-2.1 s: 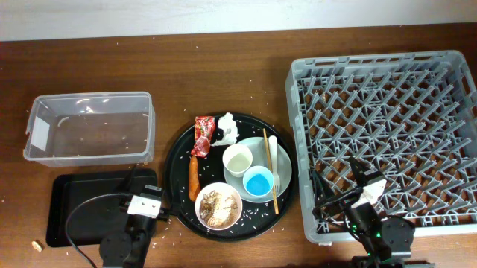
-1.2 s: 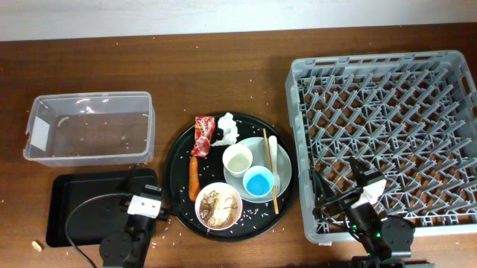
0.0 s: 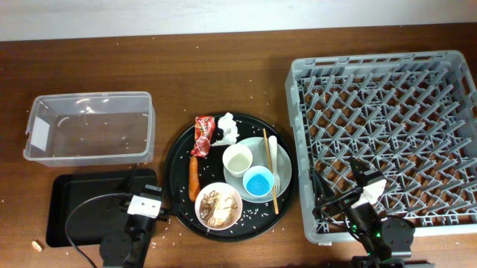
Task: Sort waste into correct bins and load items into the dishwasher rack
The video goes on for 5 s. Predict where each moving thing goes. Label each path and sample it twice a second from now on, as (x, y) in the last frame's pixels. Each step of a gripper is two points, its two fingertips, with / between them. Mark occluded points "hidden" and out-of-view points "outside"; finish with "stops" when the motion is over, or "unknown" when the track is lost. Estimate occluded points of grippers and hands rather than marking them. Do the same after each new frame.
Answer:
white cup: (238, 159) (238, 159) (238, 159) (238, 159) (238, 159) (238, 159) (238, 159) (238, 159) (236, 154) (232, 138) (232, 138)
robot's left gripper: (138, 166)/(179, 176) (138, 166)/(179, 176) (138, 166)/(179, 176) (138, 166)/(179, 176) (138, 166)/(179, 176) (176, 172)/(208, 198) (162, 173)/(198, 197) (180, 149)/(208, 159) (224, 154)/(232, 156) (207, 121)/(207, 121) (231, 136)/(231, 136)
robot's right gripper: (315, 171)/(349, 159) (315, 171)/(349, 159) (315, 171)/(349, 159) (315, 171)/(349, 159) (315, 171)/(349, 159) (303, 182)/(330, 164) (321, 197)/(351, 186) (315, 176)/(346, 174) (313, 181)/(344, 181) (311, 172)/(333, 169) (255, 173)/(260, 146)

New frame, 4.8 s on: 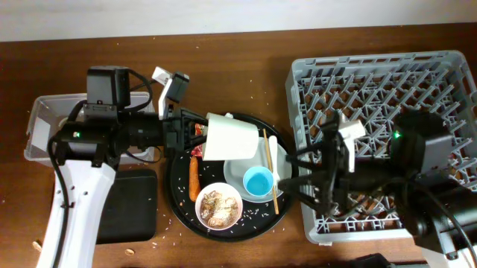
white cup: (231, 138) (233, 138) (240, 155) (254, 161) (395, 164) (395, 187) (388, 194) stops
blue cup: (258, 182) (258, 182) (258, 182) (258, 182) (258, 182) (258, 182) (258, 182) (259, 153) (259, 143) (293, 144) (394, 147)
robot's left gripper: (223, 129)/(223, 129) (227, 131)/(227, 131) (230, 144)/(230, 144) (238, 148)/(239, 153) (233, 130)/(243, 159) (217, 133)/(239, 154) (228, 159)/(248, 166) (247, 175)/(247, 175) (255, 129)/(255, 129) (256, 136)/(255, 140) (247, 126)/(259, 145)
robot's right gripper: (281, 185)/(287, 159) (245, 165)/(256, 139) (267, 170)/(272, 140) (253, 182)/(254, 160) (387, 166)/(402, 179) (390, 175)/(418, 201) (366, 152)/(396, 161) (363, 156)/(391, 165) (298, 178)/(312, 152) (269, 173)/(273, 153) (407, 165)/(428, 178)

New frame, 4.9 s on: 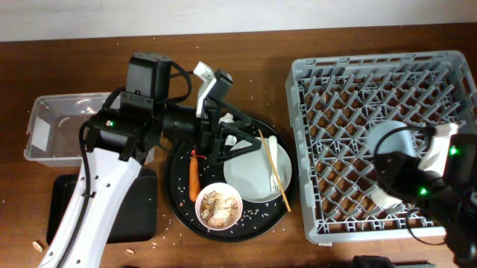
blue cup: (391, 142) (405, 164) (417, 182) (417, 182) (417, 182) hidden hidden (417, 182) stops
wooden chopstick: (274, 170) (274, 170) (274, 170) (274, 170) (274, 170) (302, 137) (316, 126) (312, 140) stops
white plastic fork: (274, 165) (274, 165) (274, 165) (274, 165) (274, 165) (262, 148) (255, 138) (255, 138) hidden hidden (307, 120)
robot's left gripper: (252, 122)/(259, 144) (236, 133)/(257, 148) (233, 133)/(256, 148) (189, 151)/(218, 156) (149, 145)/(193, 146) stops
robot's right gripper: (377, 161)/(399, 168) (424, 168)/(441, 182) (404, 158)/(435, 183) (343, 179)/(367, 175) (273, 171)/(285, 168) (280, 180)/(280, 180) (315, 137)/(319, 137) (247, 144)/(262, 141) (256, 153)/(257, 153) (318, 141)/(320, 141) (278, 166)/(292, 165)

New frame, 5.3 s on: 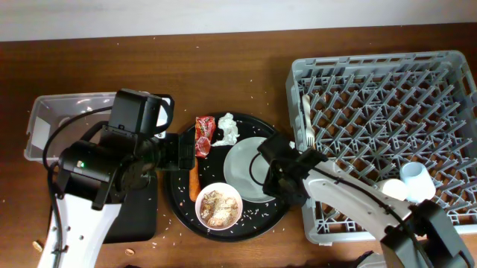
grey plate: (257, 170) (253, 163) (311, 134) (360, 107) (369, 98) (358, 110) (341, 130) (350, 124) (360, 120) (363, 124) (363, 124)
pale pink bowl: (218, 206) (209, 218) stops
rice and food scraps: (218, 208) (209, 220) stops
robot's right gripper: (270, 190)/(284, 194) (285, 176)/(285, 176) (407, 100)/(407, 100) (386, 108)/(386, 108) (403, 93)/(403, 93) (391, 97)/(393, 97) (366, 89)/(376, 88) (310, 150)/(310, 150) (363, 117)/(365, 118) (407, 141)/(422, 142) (401, 185)/(459, 187)

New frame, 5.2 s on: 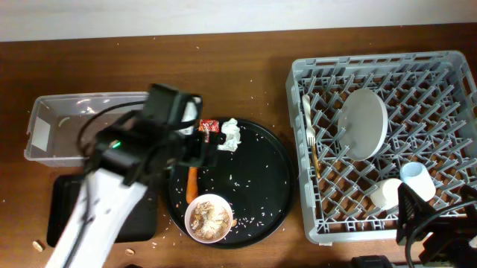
crumpled white napkin: (229, 136) hidden hidden hidden (124, 141) (124, 141) hidden (124, 141) (124, 141) hidden hidden
red wrapper: (206, 139) (204, 140) (203, 140) (203, 140) (203, 140) (197, 138) (158, 130) (141, 133) stops
orange carrot: (192, 182) (192, 182) (192, 182) (192, 182) (192, 182) (192, 182) (192, 182) (192, 182) (192, 182) (161, 184) (131, 191)
robot's left gripper: (174, 143)/(216, 147) (222, 140)/(245, 148) (219, 137)/(219, 137) (111, 119)/(145, 109) (187, 137)/(209, 140) (204, 150)/(204, 150) (127, 122)/(134, 120) (161, 138)/(183, 136) (185, 192)/(199, 191) (179, 168)/(188, 167) (120, 208)/(133, 197)

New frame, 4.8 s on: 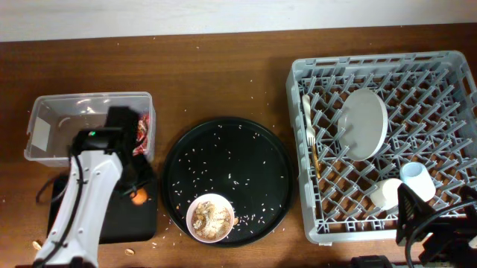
orange carrot: (131, 186) (132, 199) (127, 202) stops
pale pink bowl: (210, 217) (210, 217) (210, 217) hidden (187, 206) (138, 193) (113, 186) (105, 184) (107, 185) (128, 171) (155, 155)
rice and food scraps: (211, 220) (211, 220) (211, 220) hidden hidden (116, 199) (116, 208) (116, 219) stops
robot's left gripper: (133, 192)/(141, 187) (113, 197)/(137, 180) (217, 216)/(230, 218) (228, 227)/(229, 227) (218, 207)/(218, 207) (154, 174)/(155, 174) (125, 185)/(125, 185) (112, 176)/(112, 176) (115, 178)/(115, 178) (129, 182)/(130, 182) (177, 146)/(177, 146)

